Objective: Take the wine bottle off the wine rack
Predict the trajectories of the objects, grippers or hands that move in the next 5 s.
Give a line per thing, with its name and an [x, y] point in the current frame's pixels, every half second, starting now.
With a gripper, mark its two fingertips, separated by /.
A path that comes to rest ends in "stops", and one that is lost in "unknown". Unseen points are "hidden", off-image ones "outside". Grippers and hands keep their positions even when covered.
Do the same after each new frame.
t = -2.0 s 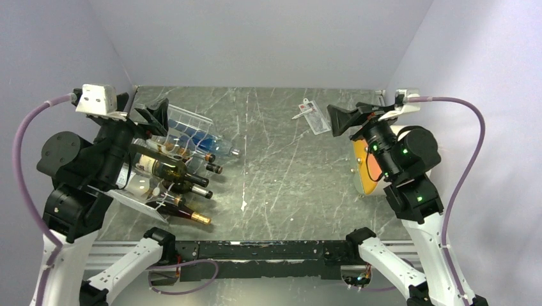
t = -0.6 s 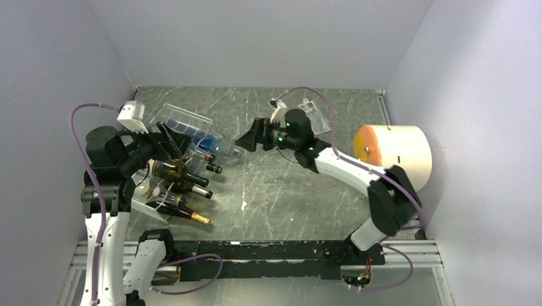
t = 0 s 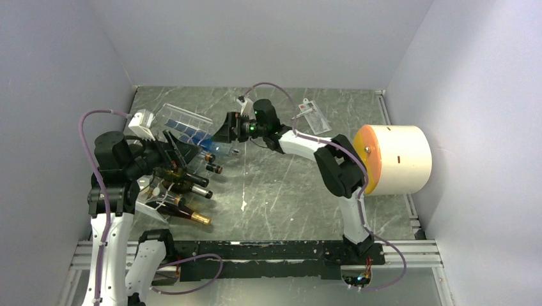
tall clear glass bottle: [186, 124] [186, 124] [186, 124] [186, 124] [186, 124] [188, 124] [193, 125] [202, 125] [216, 126] [235, 130] [259, 150]
robot's left gripper: [183, 147]/[201, 147] [184, 148]/[201, 149] [183, 148]/[201, 148] [183, 149]/[201, 150] [184, 150]/[201, 149] [186, 149]/[203, 146] [185, 141]/[202, 139] [197, 134]/[216, 135] [196, 125]/[217, 126] [223, 118]/[243, 125] [265, 133]/[274, 149]
robot's right gripper: [211, 140]/[223, 139] [203, 145]/[213, 145] [200, 143]/[208, 143] [200, 142]/[206, 142] [202, 144]/[206, 144] [208, 142]/[211, 143] [212, 139]/[214, 141] [220, 136]/[222, 138] [233, 132]/[235, 135] [263, 130]/[266, 132] [287, 165]/[292, 166]

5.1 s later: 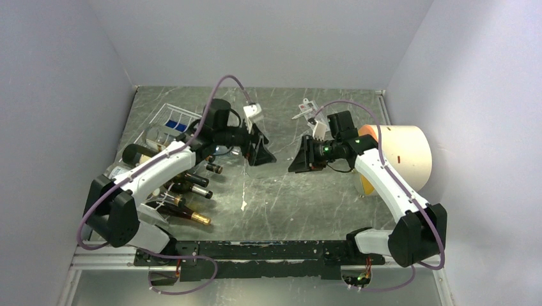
tall clear glass bottle: [264, 155] [271, 164] [272, 165] [271, 158] [270, 156] [272, 154] [278, 149] [297, 131] [305, 122] [306, 119] [306, 114]
robot's left gripper: [269, 143]/[276, 160] [281, 166]/[285, 187] [284, 175]/[286, 186] [277, 161]/[283, 174] [276, 161]/[283, 173] [275, 160]/[282, 171] [272, 149]/[286, 166] [238, 111]/[256, 125] [221, 107]/[242, 123] [219, 106]/[240, 122] [215, 105]/[238, 120]
robot's right gripper: [290, 169]/[295, 170] [296, 178]/[301, 178] [294, 180]/[298, 179] [289, 157]/[302, 158] [285, 147]/[296, 150] [286, 142]/[295, 144] [286, 139]/[293, 141] [310, 112]/[318, 113] [306, 103]/[314, 103] [305, 104]/[312, 104] [296, 106]/[318, 107]

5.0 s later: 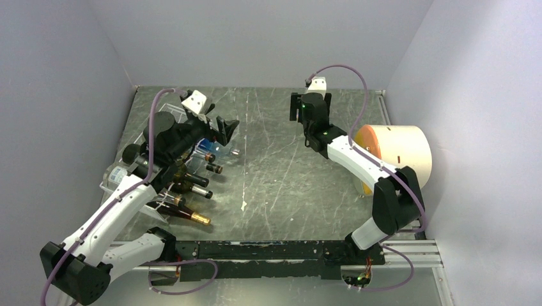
tall clear glass bottle: [306, 114] [302, 110] [291, 107] [274, 107] [258, 105] [258, 106] [267, 121] [282, 152] [280, 167] [278, 164] [281, 149]
robot's left gripper: [215, 105]/[238, 121] [209, 104]/[233, 118] [183, 102]/[211, 112] [191, 104]/[218, 113] [202, 107]/[227, 118] stops
robot's right gripper: [297, 106]/[317, 107] [303, 103]/[330, 106] [283, 130]/[307, 131] [278, 109]/[301, 114] [270, 101]/[289, 108] [258, 97]/[276, 106] [263, 118]/[277, 120] [266, 168]/[286, 165] [260, 147]/[282, 143] [266, 138]/[278, 137] [276, 120]/[282, 119]

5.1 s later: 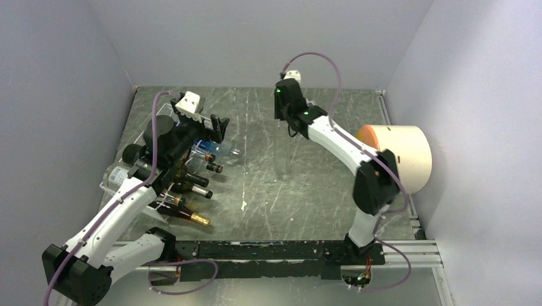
tall clear glass bottle: [282, 145] [291, 136] [301, 126] [309, 117] stops
robot's left gripper: [203, 108]/[228, 119] [203, 108]/[228, 119] [203, 108]/[228, 119] [203, 107]/[228, 118] [203, 107]/[227, 118] [202, 107]/[227, 118] [202, 107]/[227, 118] [200, 106]/[226, 117] [188, 102]/[216, 112] stops
robot's right gripper: [279, 110]/[286, 109] [292, 90]/[299, 90] [306, 88]/[314, 88] [306, 93]/[314, 93] [304, 95]/[316, 95] [302, 92]/[318, 92] [298, 89]/[323, 91] [287, 91]/[314, 93] [229, 137]/[249, 135] [202, 156]/[215, 157] [195, 159]/[203, 161]

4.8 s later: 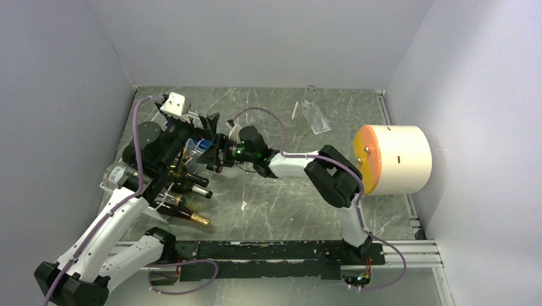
wide clear bottle with black cap: [174, 143] [174, 143] [174, 143] [178, 144] [188, 143] [193, 141] [196, 137] [192, 134] [193, 130] [195, 127] [196, 125]
robot's right gripper: [197, 161]/[207, 163] [192, 155]/[197, 157] [191, 155]/[195, 157] [197, 154]/[201, 155] [217, 146]/[221, 149] [214, 144]/[217, 146] [209, 129]/[212, 131] [202, 129]/[205, 132] [203, 117]/[211, 124] [203, 112]/[207, 117] [209, 113]/[212, 117]

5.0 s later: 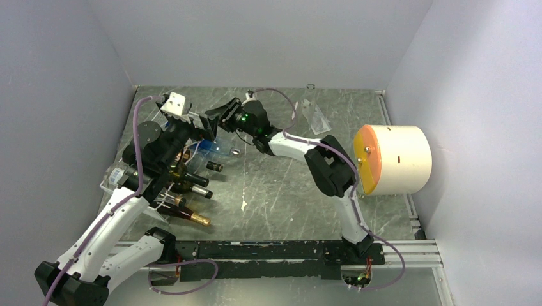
wide clear bottle with black cap: [196, 125] [237, 130] [293, 140] [321, 136] stops
robot's left gripper: [192, 104]/[219, 113] [191, 103]/[218, 113] [191, 103]/[218, 113] [193, 104]/[220, 114] [193, 104]/[220, 114] [193, 104]/[220, 114] [193, 104]/[219, 114] [184, 102]/[212, 111] [169, 103]/[198, 109] [172, 103]/[202, 109] [173, 103]/[203, 109]
robot's right gripper: [207, 113]/[210, 117] [235, 111]/[240, 115] [289, 109]/[296, 111] [332, 115]/[340, 117] [328, 111]/[336, 112] [328, 111]/[338, 114] [327, 101]/[352, 107] [284, 116]/[309, 111] [216, 157]/[230, 146] [192, 178]/[203, 167] [184, 188]/[192, 182]

